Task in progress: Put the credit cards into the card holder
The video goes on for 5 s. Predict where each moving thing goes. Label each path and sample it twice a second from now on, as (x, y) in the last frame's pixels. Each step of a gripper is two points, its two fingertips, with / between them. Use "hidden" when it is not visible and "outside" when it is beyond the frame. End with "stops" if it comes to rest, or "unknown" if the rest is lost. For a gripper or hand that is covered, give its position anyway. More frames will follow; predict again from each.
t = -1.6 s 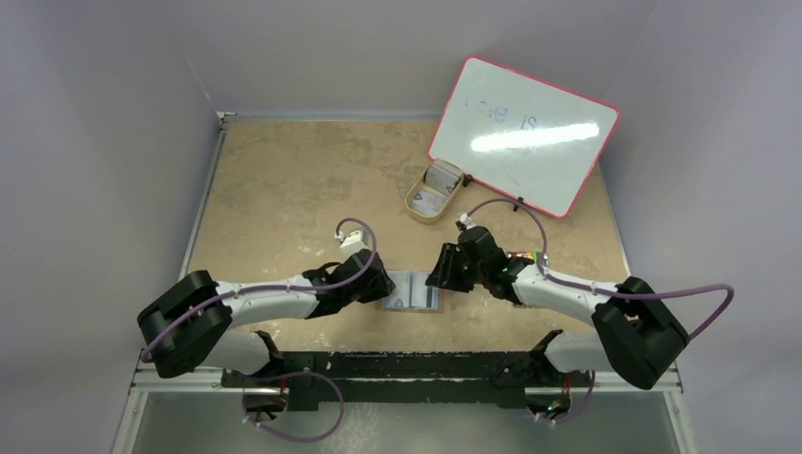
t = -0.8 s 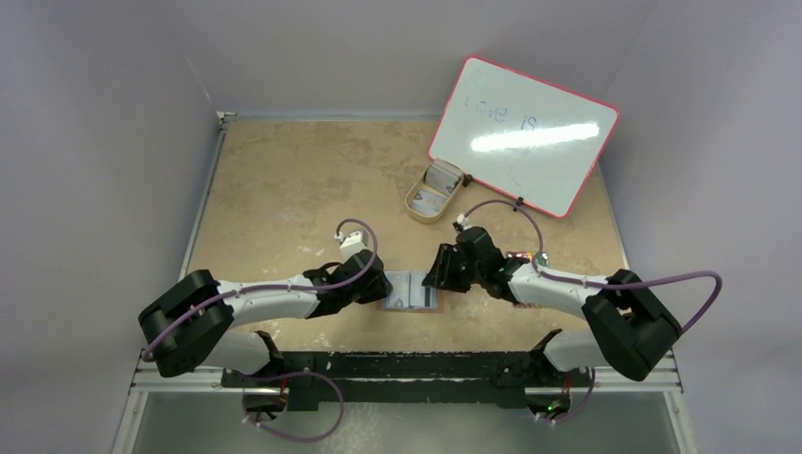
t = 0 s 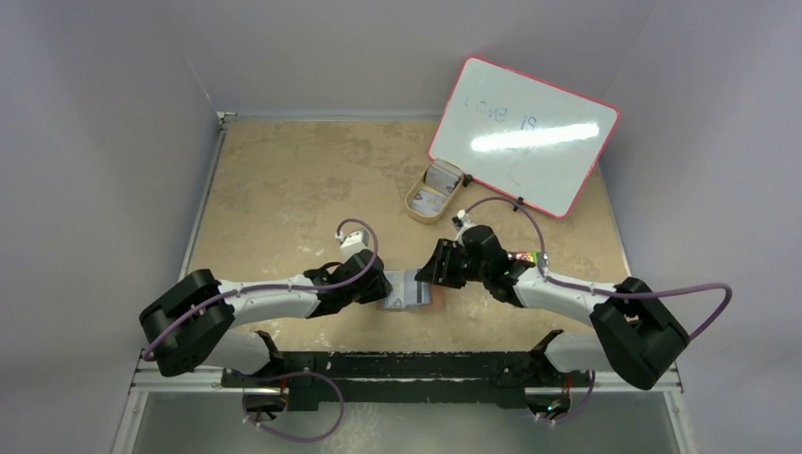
robot's left gripper: (381, 289)/(390, 286) (382, 289)/(390, 286) (382, 288)/(391, 286) (382, 288)/(391, 286) (378, 289)/(386, 287) (362, 271)/(381, 266) (342, 259)/(365, 254) (327, 259)/(351, 255) stops
robot's right gripper: (415, 277)/(425, 279) (410, 276)/(419, 277) (408, 279)/(416, 281) (409, 278)/(412, 278) (423, 281)/(429, 282) (429, 248)/(443, 247) (442, 191)/(462, 183) (439, 182)/(456, 170) (444, 181)/(457, 171) (445, 179)/(454, 172) (447, 176)/(451, 173)

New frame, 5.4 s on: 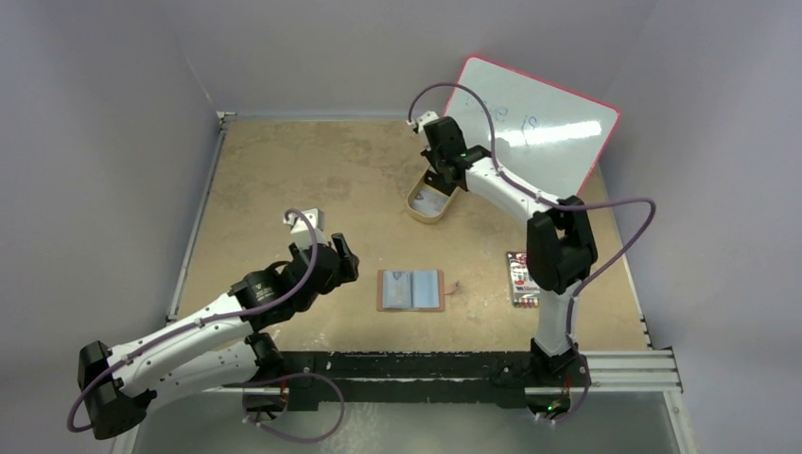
silver credit card: hidden hidden (409, 224) (409, 230) (409, 236) (402, 266) (397, 285) stops
robot's left gripper: (332, 263)/(356, 259) (351, 265)/(372, 260) (381, 240)/(393, 234) (391, 229)/(394, 228) (396, 230)/(397, 230) (393, 256)/(394, 256) (376, 281)/(386, 279) (379, 284)/(391, 281) (387, 288)/(396, 287) stops
robot's right gripper: (453, 165)/(453, 165) (433, 182)/(433, 182) (417, 224)/(417, 224) (416, 231)/(416, 231) (416, 238)/(417, 237) (427, 244)/(433, 245) (422, 264)/(432, 266) (407, 271)/(416, 274) (404, 270)/(412, 273) (405, 272)/(413, 274) (410, 274)/(417, 277)

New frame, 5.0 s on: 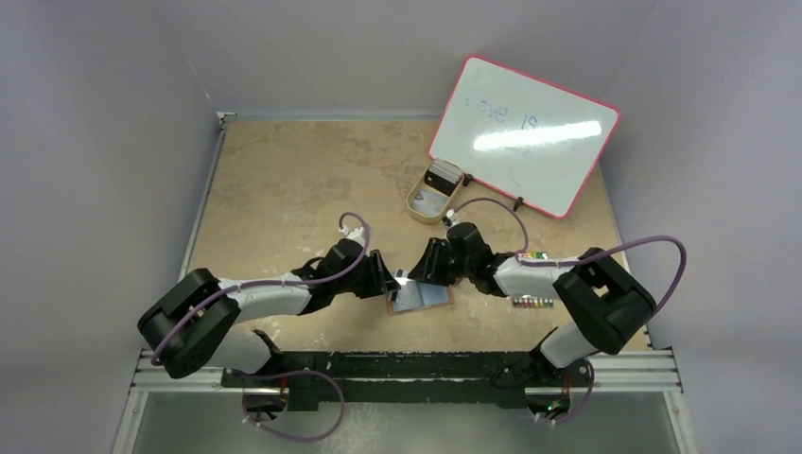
robot's left gripper: (390, 288)/(399, 286) (391, 288)/(398, 286) (393, 288)/(397, 287) (390, 283)/(397, 280) (391, 271)/(393, 270) (393, 268)/(394, 268) (393, 280)/(393, 280) (399, 284)/(400, 283) (402, 287)/(403, 286) (406, 282)/(407, 282) (409, 282)/(409, 281)
robot's right gripper: (409, 275)/(417, 277) (407, 276)/(410, 277) (406, 279)/(409, 280) (402, 271)/(402, 271) (402, 269)/(402, 269) (412, 252)/(420, 254) (435, 267)/(448, 267) (436, 271)/(447, 272) (436, 274)/(446, 275) (436, 278)/(445, 279) (436, 281)/(445, 283)

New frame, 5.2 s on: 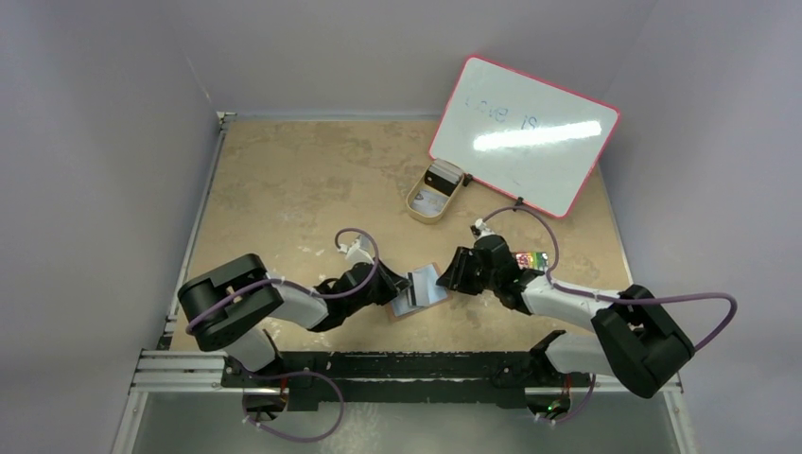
robot's left gripper: (410, 282)/(411, 281) (407, 280)/(408, 280) (405, 281)/(414, 276) (408, 282)/(418, 278) (414, 281)/(424, 277) (399, 271)/(414, 265) (360, 281)/(377, 273) (372, 287)/(388, 280) (385, 283)/(397, 277) (365, 280)/(382, 273) (379, 278)/(397, 271)
robot's right gripper: (437, 282)/(445, 284) (435, 285)/(443, 287) (435, 288)/(442, 291) (435, 288)/(443, 291) (434, 288)/(441, 290) (438, 272)/(449, 275) (453, 273)/(466, 275) (454, 275)/(459, 276) (453, 279)/(453, 279) stops

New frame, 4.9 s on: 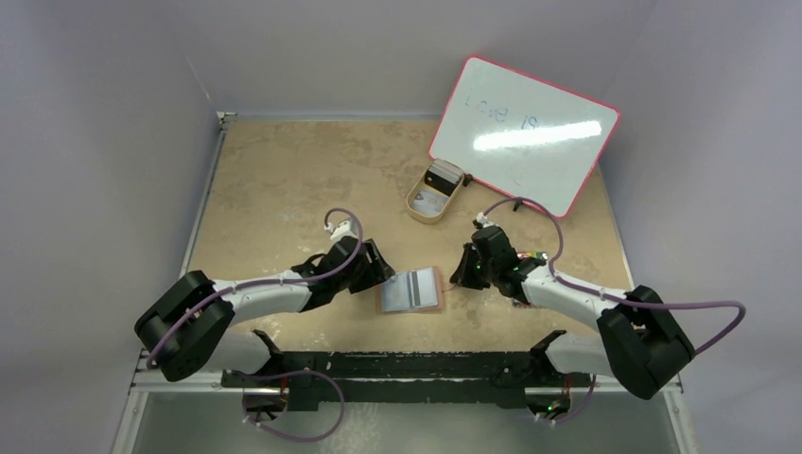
brown leather card holder: (410, 290) (415, 293) (411, 298) (400, 302) stops
silver credit card: (421, 288) (425, 291) hidden hidden (399, 302) hidden hidden hidden hidden hidden hidden
robot's left gripper: (375, 278)/(393, 271) (400, 271)/(413, 262) (410, 277)/(422, 269) (394, 272)/(408, 266) (371, 260)/(385, 255) (358, 294)/(359, 294) (378, 301)/(380, 300) (382, 298)/(386, 297) (385, 297)/(390, 295) (366, 301)/(379, 296) (369, 303)/(383, 298)
robot's right gripper: (452, 279)/(452, 279) (450, 280)/(450, 280) (431, 280)/(431, 280) (420, 280)/(420, 280) (419, 280)/(419, 280) (418, 281)/(418, 281) (417, 280)/(419, 281) (415, 276)/(418, 276) (410, 280)/(412, 280) (408, 285)/(408, 285) (413, 278)/(417, 278)

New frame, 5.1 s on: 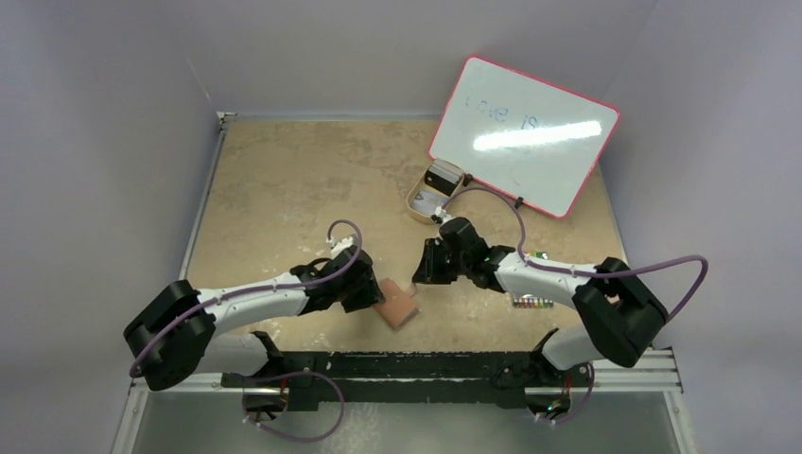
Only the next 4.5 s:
robot's right gripper: (413, 279)/(417, 279) (415, 279)/(415, 279) (402, 288)/(402, 288) (398, 295)/(398, 295) (399, 292)/(400, 292) (405, 283)/(408, 283) (422, 287)/(424, 287) (417, 284)/(419, 284) (423, 284)/(426, 284) (421, 288)/(425, 288)

